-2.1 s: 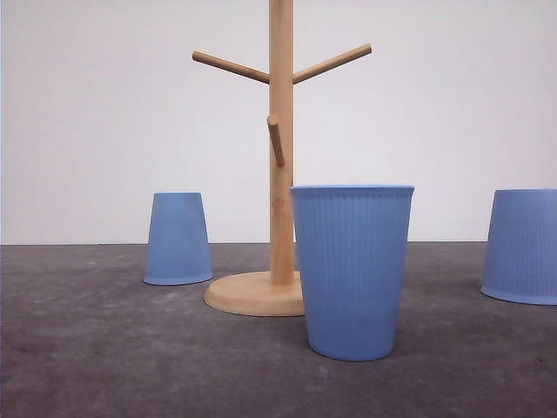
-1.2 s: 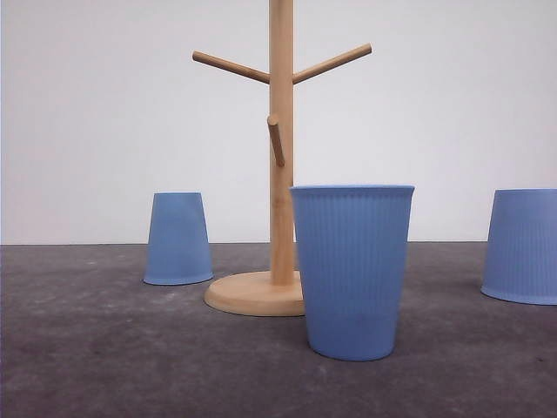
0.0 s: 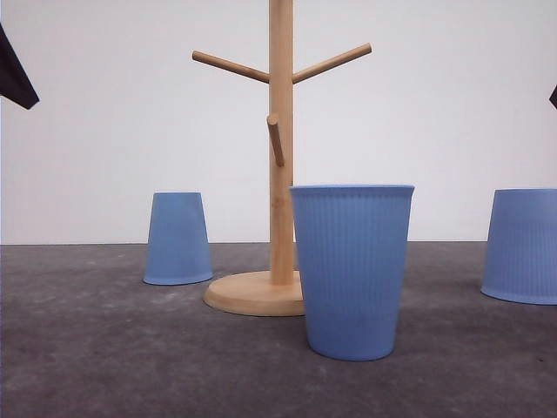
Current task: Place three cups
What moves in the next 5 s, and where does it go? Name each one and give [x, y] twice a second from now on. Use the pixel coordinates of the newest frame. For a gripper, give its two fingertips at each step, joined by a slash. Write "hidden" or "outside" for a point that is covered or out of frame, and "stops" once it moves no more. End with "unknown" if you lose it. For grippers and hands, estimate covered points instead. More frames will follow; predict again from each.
blue ribbed cup: [178, 239] [178, 239] [178, 239] [178, 239] [178, 239] [164, 223] [135, 198] [92, 151] [115, 72] [169, 64] [205, 85]
robot's left gripper: outside/[23, 106] [50, 169]/[97, 145] [133, 198]/[180, 180] [175, 212]/[217, 201] [178, 243]/[213, 237] [177, 240]/[205, 234] [150, 200]/[180, 184] [71, 155]/[104, 122] [93, 65]/[112, 26] [166, 79]/[177, 38] [202, 109]/[219, 56]
robot's right gripper: [555, 106]/outside [548, 97]/outside [530, 73]/outside [528, 68]/outside [524, 61]/outside [524, 61]/outside [523, 60]/outside [523, 59]/outside [521, 55]/outside stops

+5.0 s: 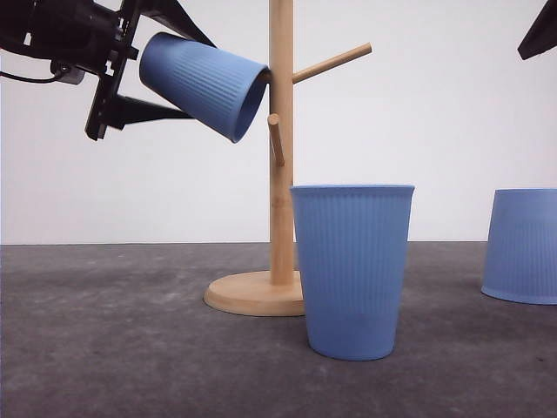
blue ribbed cup: [530, 246] [530, 246] [530, 246] [530, 246] [530, 245] [533, 239] [534, 169] [510, 66] [465, 39] [422, 44] [378, 61]
robot's left gripper: [202, 109]/[219, 56] [206, 118]/[228, 50] [131, 83]/[169, 17] [43, 134]/[97, 79] [45, 133]/[98, 77] [44, 133]/[98, 77] [44, 133]/[98, 77] [47, 130]/[98, 77] [56, 121]/[105, 69] stops
robot's right gripper: [521, 54]/outside [521, 54]/outside [521, 55]/outside outside [517, 201]/outside [506, 255]/[555, 262] [528, 182]/outside [506, 16]/[527, 66] [462, 8]/[476, 55] [419, 17]/[427, 61] [377, 35]/[384, 78]

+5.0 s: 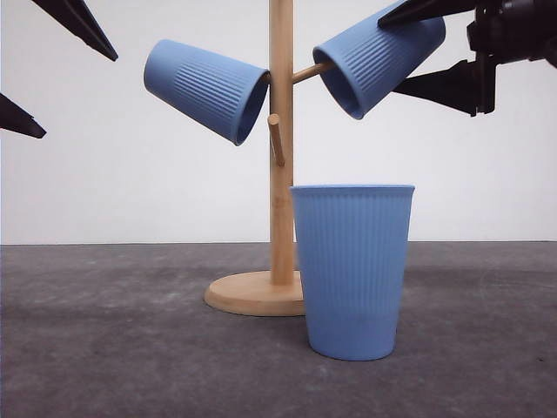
blue ribbed cup: [379, 59] [365, 79] [358, 84] [358, 84] [358, 84] [358, 84] hidden [358, 84] stops
blue ribbed cup: [352, 271] [352, 271] [352, 271] [352, 271] [358, 270] [391, 241] [299, 83] [226, 16] [220, 0] [243, 3] [277, 31]
robot's left gripper: [56, 121]/[105, 68] [56, 122]/[105, 68] [58, 119]/[107, 66] [59, 118]/[108, 64] [59, 118]/[108, 65] [68, 115]/[114, 45] [153, 67]/outside [234, 87]/outside outside outside [287, 10]/outside
robot's right gripper: [377, 35]/[384, 78] [356, 61]/[363, 103] [356, 68]/[365, 127] [382, 125]/[406, 185] [363, 201]/[396, 226] [423, 253]/[423, 253] [322, 123]/[322, 123] [259, 27]/[259, 27] outside/[262, 28] [370, 110]/[384, 147] [420, 148]/[436, 175]

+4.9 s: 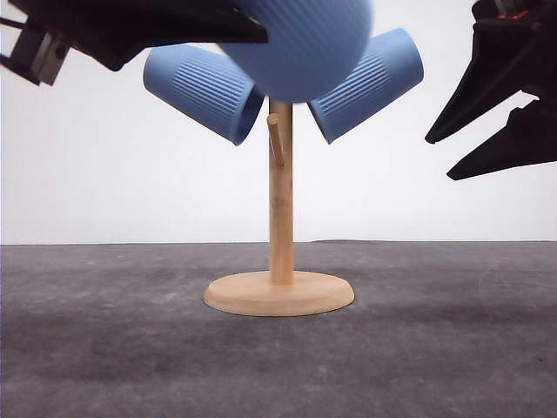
blue ribbed cup: [283, 22] [241, 87] [262, 154] [288, 160] [286, 161] [280, 162] [284, 161] [282, 161] [277, 162] [271, 162] [270, 162]
robot's left gripper: outside [282, 91]/[302, 48] [304, 173]/[316, 133] [301, 183]/[323, 108] [221, 160]/[269, 82] [15, 117]/[69, 65] [17, 97]/[31, 87] [24, 91]/[24, 91] outside outside outside
robot's right gripper: [420, 148]/[436, 175] [421, 148]/[436, 175] [420, 148]/[436, 175] [421, 149]/[436, 175] [423, 150]/[438, 176] [501, 163]/[531, 178] outside outside stops

